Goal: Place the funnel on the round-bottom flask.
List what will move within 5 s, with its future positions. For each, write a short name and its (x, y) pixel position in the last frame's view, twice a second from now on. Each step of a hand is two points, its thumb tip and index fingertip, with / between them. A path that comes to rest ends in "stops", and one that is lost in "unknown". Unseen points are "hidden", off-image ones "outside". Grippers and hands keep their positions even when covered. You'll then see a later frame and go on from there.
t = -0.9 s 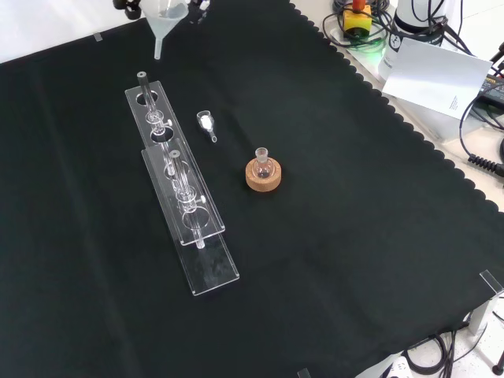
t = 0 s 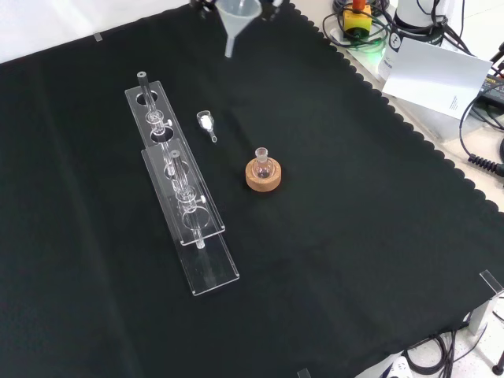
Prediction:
translucent plastic funnel: (237, 16) (250, 40) (262, 64) (267, 76) (265, 89) (265, 102) (265, 115) (266, 117) stops
white five-fingered robot hand: (267, 17)/(216, 8) (280, 38)/(226, 37) (292, 60)/(237, 65) (298, 70)/(243, 81) (295, 83)/(239, 95) (294, 96)/(240, 108) (294, 108)/(240, 121) (294, 110)/(241, 123) (295, 112)/(242, 125) (295, 114)/(243, 127) (292, 116)/(241, 128)

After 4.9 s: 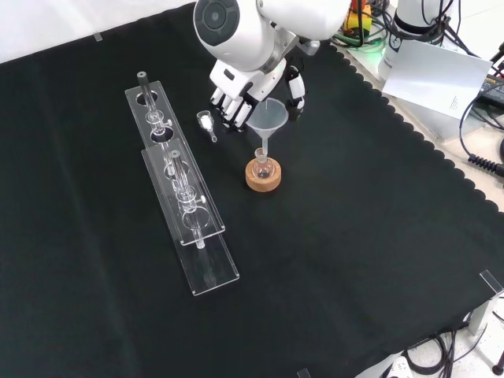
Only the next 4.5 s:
translucent plastic funnel: (267, 120) (266, 120) (266, 120) (265, 120) (265, 124) (264, 126) (261, 132) (263, 136) stops
white five-fingered robot hand: (292, 116)/(241, 128) (291, 116)/(240, 128) (291, 116)/(240, 128) (291, 117)/(240, 129) (291, 121)/(240, 133) (290, 123)/(239, 135) (287, 123)/(233, 143) (289, 118)/(228, 138) (291, 106)/(222, 124) (287, 83)/(216, 94)

